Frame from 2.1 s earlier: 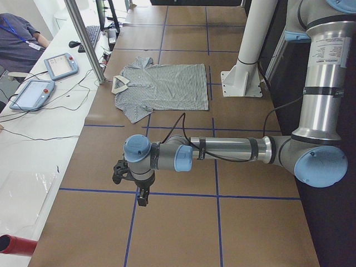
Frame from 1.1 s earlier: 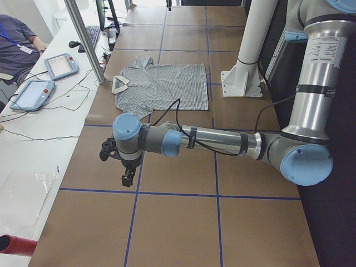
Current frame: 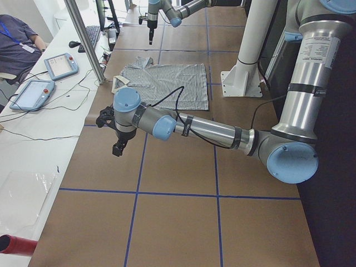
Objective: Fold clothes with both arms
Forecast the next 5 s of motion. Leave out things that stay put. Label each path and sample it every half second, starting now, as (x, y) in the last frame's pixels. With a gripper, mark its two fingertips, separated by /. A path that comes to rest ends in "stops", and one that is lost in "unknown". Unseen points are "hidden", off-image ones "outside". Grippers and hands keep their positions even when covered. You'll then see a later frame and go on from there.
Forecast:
robot's left gripper: (120, 154)/(131, 138) (118, 150)/(129, 134) (119, 150)/(130, 135) (119, 150)/(130, 134) (118, 149)/(129, 133) (118, 149)/(129, 133) (118, 148)/(129, 133) (118, 148)/(129, 132) stops
robot's right gripper: (151, 46)/(152, 41) (144, 55)/(145, 49) (138, 58)/(139, 53) (138, 59)/(139, 53) (139, 60)/(140, 53) (139, 61)/(140, 55) (139, 61)/(140, 57) (139, 60)/(139, 59) (136, 59)/(136, 59) (140, 64)/(140, 64) (138, 70)/(138, 70)

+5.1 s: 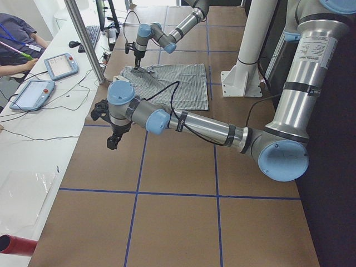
robot's left gripper: (115, 147)/(126, 132) (114, 145)/(125, 130) (111, 142)/(122, 127) (119, 120)/(125, 106) (128, 115)/(129, 102) (133, 123)/(133, 111) (133, 126)/(133, 115) (133, 125)/(133, 117) (133, 122)/(133, 119) (133, 110)/(133, 109) (132, 93)/(132, 93)
robot's right gripper: (136, 70)/(136, 70) (133, 72)/(133, 72) (134, 75)/(134, 69) (141, 68)/(141, 62) (149, 54)/(151, 48) (153, 51)/(155, 45) stops

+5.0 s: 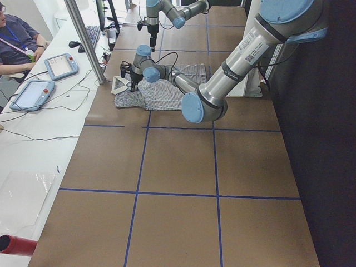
robot's left gripper: (133, 93)/(133, 93) (133, 92)/(133, 92) (135, 91)/(134, 90) (135, 91)/(135, 83) (142, 90)/(142, 79) (152, 88)/(153, 77) (155, 88)/(156, 77) stops
robot's right gripper: (154, 52)/(155, 47) (154, 53)/(155, 47) (154, 53)/(155, 47) (154, 53)/(155, 47) (156, 54)/(158, 48) (172, 56)/(174, 51) (184, 64)/(185, 58) (190, 68)/(191, 62) (191, 67)/(192, 61) (195, 67)/(196, 60) (199, 68)/(200, 62)

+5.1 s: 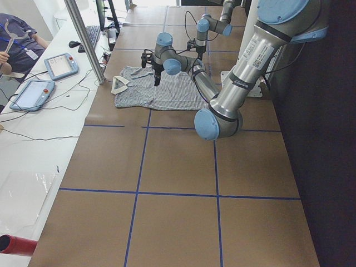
robot's left gripper: (156, 86)/(156, 75) (156, 86)/(156, 75) (156, 86)/(156, 75) (156, 86)/(156, 74) (156, 85)/(156, 74) (168, 90)/(168, 79) (195, 97)/(191, 87) (208, 106)/(202, 97) (210, 110)/(204, 102) (211, 111)/(205, 103) (209, 108)/(206, 105)

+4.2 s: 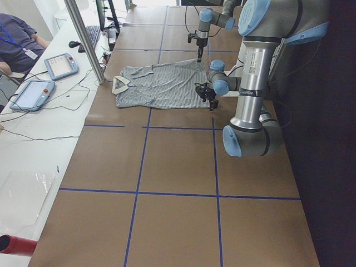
striped polo shirt: (162, 86) (162, 86) (162, 86) (163, 85) (169, 83) (172, 83) (167, 85) (163, 87) (160, 88) (158, 88) (157, 87)
robot's left gripper: (211, 111)/(204, 103) (210, 110)/(205, 104) (208, 107)/(207, 105) (208, 101)/(208, 101) (215, 91)/(215, 91) (221, 85)/(221, 85) (202, 85)/(202, 85) (179, 88)/(178, 87) (158, 93)/(158, 93) (146, 102)/(146, 102) (144, 107)/(144, 106)
robot's right gripper: (199, 63)/(199, 63) (199, 62)/(199, 62) (198, 62)/(198, 62) (199, 61)/(199, 61) (206, 56)/(206, 55) (213, 52)/(213, 52) (193, 52)/(193, 52) (171, 50)/(171, 50) (157, 58)/(157, 58) (146, 60)/(146, 59) (140, 62)/(140, 62)

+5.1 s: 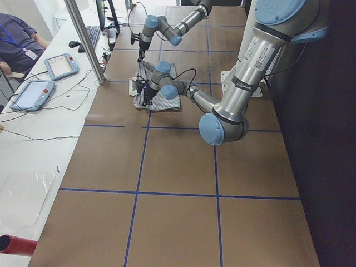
robot's left gripper: (143, 106)/(143, 105) (140, 105)/(140, 105) (138, 106)/(138, 105) (137, 105)/(137, 105) (137, 104)/(137, 103) (137, 105)/(136, 101) (138, 101)/(136, 90) (139, 96)/(138, 85) stops
robot's right gripper: (139, 62)/(139, 62) (139, 63)/(139, 63) (139, 64)/(139, 63) (139, 64)/(139, 64) (139, 64)/(139, 64) (140, 65)/(140, 62) (151, 62)/(151, 57) (162, 64)/(163, 59) (168, 68)/(168, 64) stops

